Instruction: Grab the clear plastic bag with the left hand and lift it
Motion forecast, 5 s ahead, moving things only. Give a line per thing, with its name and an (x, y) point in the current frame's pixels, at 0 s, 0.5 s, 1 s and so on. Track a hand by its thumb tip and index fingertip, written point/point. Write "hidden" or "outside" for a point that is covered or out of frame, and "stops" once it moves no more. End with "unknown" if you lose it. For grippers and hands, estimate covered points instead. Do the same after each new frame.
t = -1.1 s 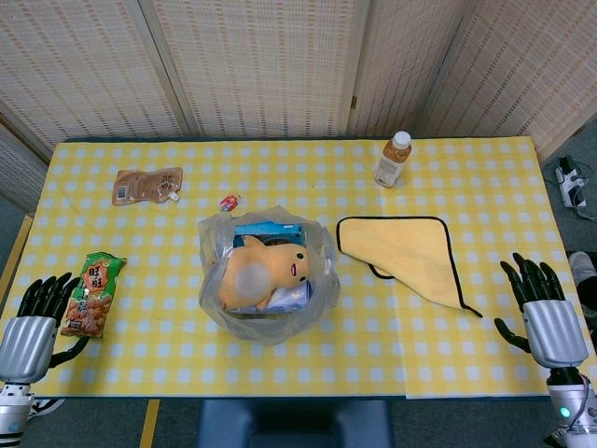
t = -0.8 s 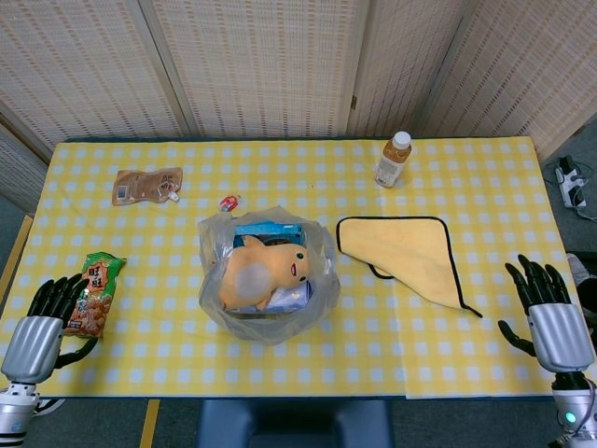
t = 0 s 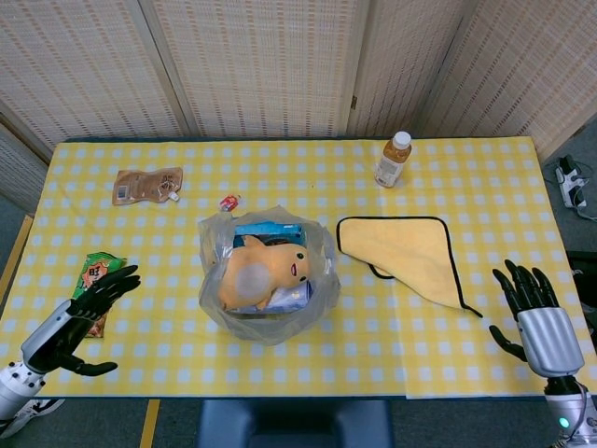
left robot hand: (117, 365)/(137, 267) (124, 346)/(166, 245) (149, 334)/(194, 240) (168, 339)/(212, 249) (182, 336)/(222, 248) (195, 329)/(238, 243) (214, 325)/(258, 242) (236, 339)/(284, 259) (260, 332)/(307, 256) (272, 326)/(321, 251) (282, 327)/(332, 252)

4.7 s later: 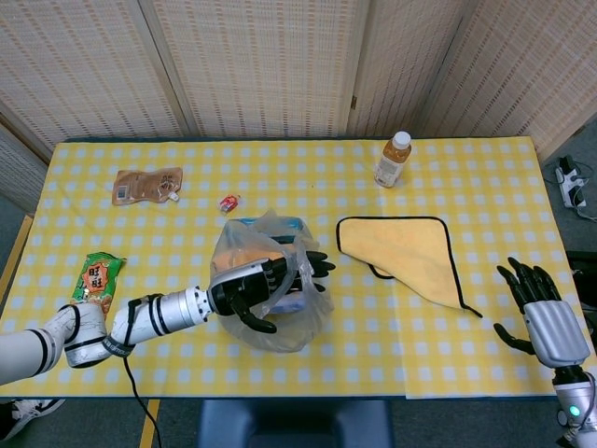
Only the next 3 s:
clear plastic bag with plush toy and packages: (271, 281) (272, 279) (285, 286) (278, 278) (275, 279) (283, 262) (266, 224)
left robot hand: (276, 329)/(327, 256) (285, 325)/(336, 250) (304, 319)/(361, 245) (298, 298)/(346, 242) (298, 269)/(300, 261) (279, 227)/(282, 217) (258, 162)/(261, 149)

